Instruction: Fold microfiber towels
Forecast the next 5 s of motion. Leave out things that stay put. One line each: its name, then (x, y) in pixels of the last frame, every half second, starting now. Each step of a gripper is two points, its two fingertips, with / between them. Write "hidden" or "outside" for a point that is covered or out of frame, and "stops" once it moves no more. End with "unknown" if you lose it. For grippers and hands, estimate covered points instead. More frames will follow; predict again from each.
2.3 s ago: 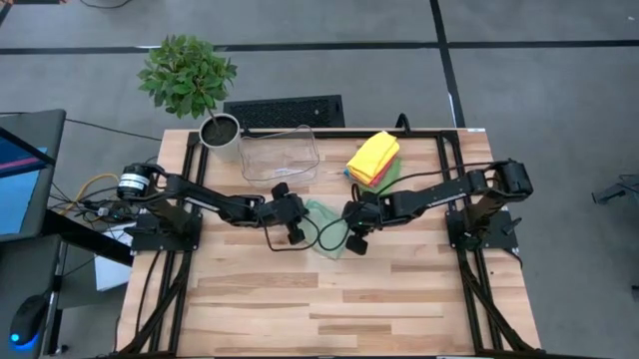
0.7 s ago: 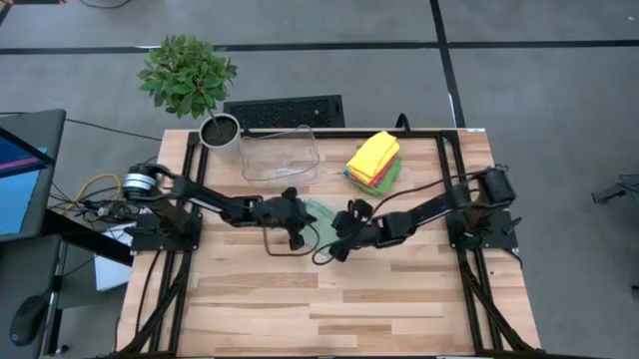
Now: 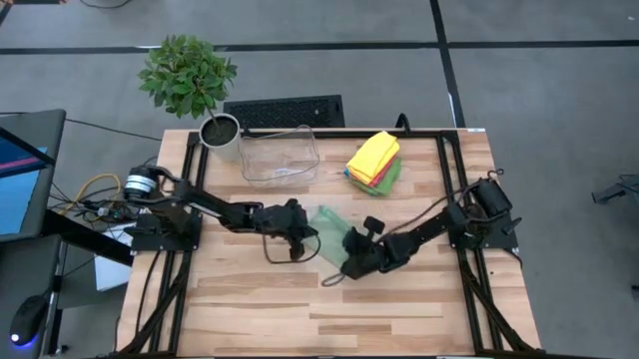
mint green microfiber towel: (330, 235) (342, 250) (351, 258) (353, 253) stops
stack of folded colorful towels: (373, 163) (373, 163) (373, 163) (373, 163) (373, 163) (373, 163) (373, 163) (373, 163) (361, 173) (349, 183) (337, 193)
robot's left gripper: (317, 232)/(317, 232) (326, 238)/(326, 238) (342, 245)/(342, 245) (341, 235)/(341, 235) (341, 237)/(341, 237) (338, 188)/(342, 197) (335, 179)/(339, 187) (334, 183)/(337, 191) (329, 192)/(334, 200) (317, 199)/(323, 203) (308, 212)/(316, 212)
robot's right gripper: (350, 244)/(350, 243) (364, 264)/(364, 263) (367, 258)/(367, 257) (372, 242)/(372, 240) (379, 248)/(380, 246) (386, 209)/(393, 203) (402, 137)/(414, 130) (384, 142)/(393, 135) (379, 177)/(389, 170) (358, 182)/(368, 174) (353, 182)/(362, 173)

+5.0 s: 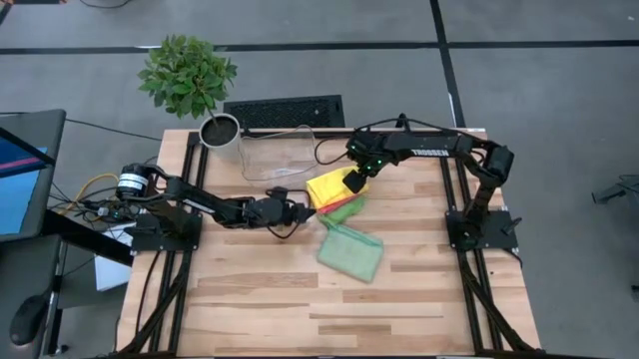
stack of folded colorful towels: (337, 193) (338, 193) (339, 193) (339, 193) (339, 193) (344, 188) (360, 211) (355, 240) (360, 243) stops
robot's left gripper: (308, 212)/(316, 212) (301, 213)/(311, 210) (309, 207)/(319, 202) (322, 206)/(332, 200) (328, 202)/(332, 201) (338, 193)/(339, 193) (359, 215)/(360, 215) (350, 243)/(351, 243) (359, 247)/(359, 247) (366, 245)/(366, 245) (365, 246)/(366, 246)
robot's right gripper: (353, 182)/(362, 173) (349, 185)/(357, 175) (347, 184)/(354, 175) (350, 189)/(358, 181) (345, 191)/(348, 188) (353, 182)/(354, 181) (373, 201)/(374, 200) (373, 239)/(375, 238) (370, 250)/(372, 248) (377, 252)/(378, 251) (380, 250)/(381, 249)

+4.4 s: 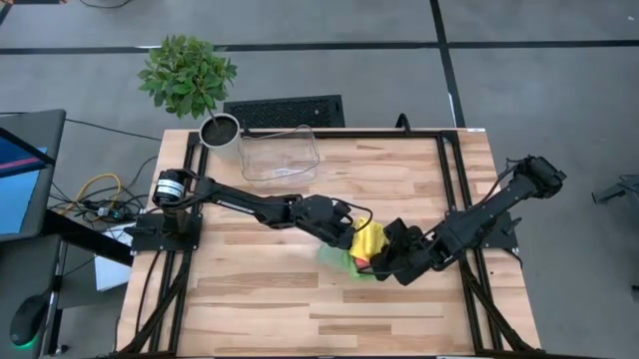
stack of folded colorful towels: (363, 245) (362, 246) (359, 246) (354, 246) (349, 246) (345, 247) (343, 247) (342, 245) stops
robot's left gripper: (364, 245)/(365, 246) (366, 247)/(367, 247) (352, 243)/(353, 244) (335, 240)/(342, 244) (335, 240)/(343, 245) (324, 240)/(336, 248) (310, 228)/(323, 237) (321, 224)/(330, 237) (332, 227)/(338, 235) (330, 231)/(334, 236) (331, 230)/(331, 230)
robot's right gripper: (376, 252)/(377, 251) (380, 250)/(381, 249) (376, 250)/(378, 249) (362, 250)/(366, 247) (360, 252)/(367, 246) (357, 253)/(368, 244) (357, 252)/(367, 244) stops

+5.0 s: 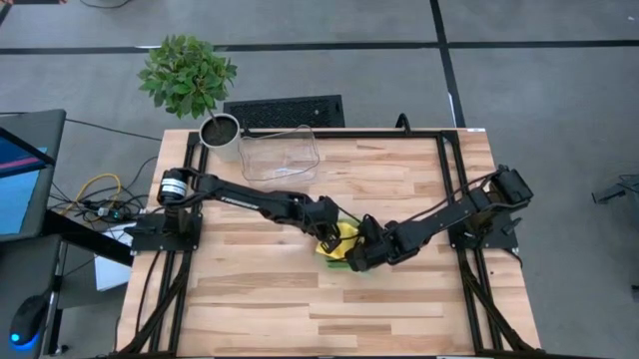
robot's left gripper: (331, 230)/(331, 230) (332, 228)/(332, 228) (332, 228)/(332, 228) (322, 217)/(322, 218) (336, 214)/(336, 214) (335, 243)/(335, 243) (324, 236)/(324, 236) (323, 234)/(323, 234) (324, 234)/(325, 236) (323, 240)/(328, 248) (317, 235)/(324, 244)
robot's right gripper: (356, 247)/(367, 240) (369, 243)/(381, 238) (355, 237)/(366, 233) (357, 244)/(364, 242) (356, 243)/(363, 241) (354, 241)/(362, 239) (354, 242)/(362, 239) (354, 243)/(362, 240) (359, 240)/(372, 233) (366, 253)/(378, 246) (357, 259)/(369, 253)

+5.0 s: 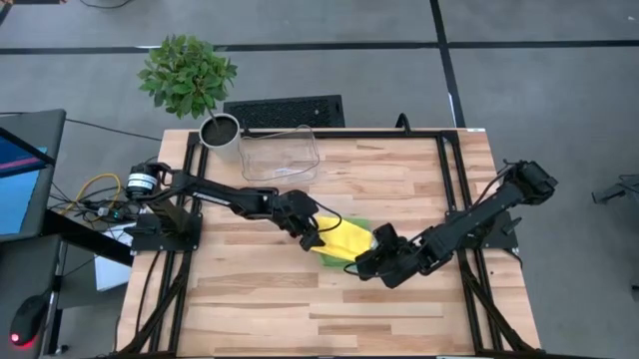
mint green microfiber towel: (351, 250) (351, 250) (351, 250) (351, 250) (351, 249) (351, 249) (351, 248) (349, 246) (345, 243) (339, 238) (323, 213)
stack of folded colorful towels: (342, 240) (341, 240) (340, 239) (341, 241) (341, 242) (341, 242) (341, 242) (340, 240) (339, 238) (334, 234) (318, 211)
robot's left gripper: (317, 235)/(324, 244) (319, 229)/(324, 237) (312, 225)/(318, 234) (300, 220)/(308, 230) (306, 230)/(313, 236) (311, 234)/(318, 240) (311, 235)/(319, 242) (318, 245)/(327, 251) (323, 244)/(331, 250) (327, 245)/(328, 246) (319, 231)/(320, 232)
robot's right gripper: (357, 259)/(369, 253) (354, 262)/(364, 255) (353, 257)/(363, 250) (365, 254)/(383, 249) (356, 250)/(375, 249) (358, 258)/(376, 259) (362, 259)/(380, 261) (359, 258)/(376, 262) (349, 243)/(363, 248) (344, 237)/(347, 237) (327, 224)/(331, 222)

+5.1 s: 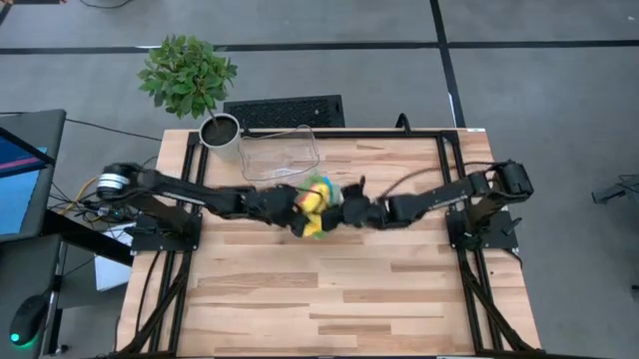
mint green microfiber towel: (319, 207) (279, 146) (280, 149) (282, 152) (282, 155) (283, 157) stops
stack of folded colorful towels: (315, 205) (275, 144) (277, 146) (279, 149) (279, 152) (280, 155) stops
robot's left gripper: (315, 222)/(316, 223) (279, 164)/(281, 165) (267, 157)/(270, 157) (270, 163)/(273, 163) (264, 164)/(276, 167) (260, 163)/(274, 166) (256, 163)/(271, 166) (254, 160)/(267, 165) (236, 151)/(250, 156) (244, 148)/(254, 154) (216, 142)/(220, 151)
robot's right gripper: (323, 212)/(327, 211) (285, 148)/(288, 147) (276, 145)/(280, 144) (285, 151)/(290, 149) (284, 154)/(296, 150) (289, 155)/(304, 149) (289, 148)/(304, 140) (272, 152)/(284, 143) (273, 159)/(285, 152) (274, 143)/(284, 134) (396, 134)/(411, 120)

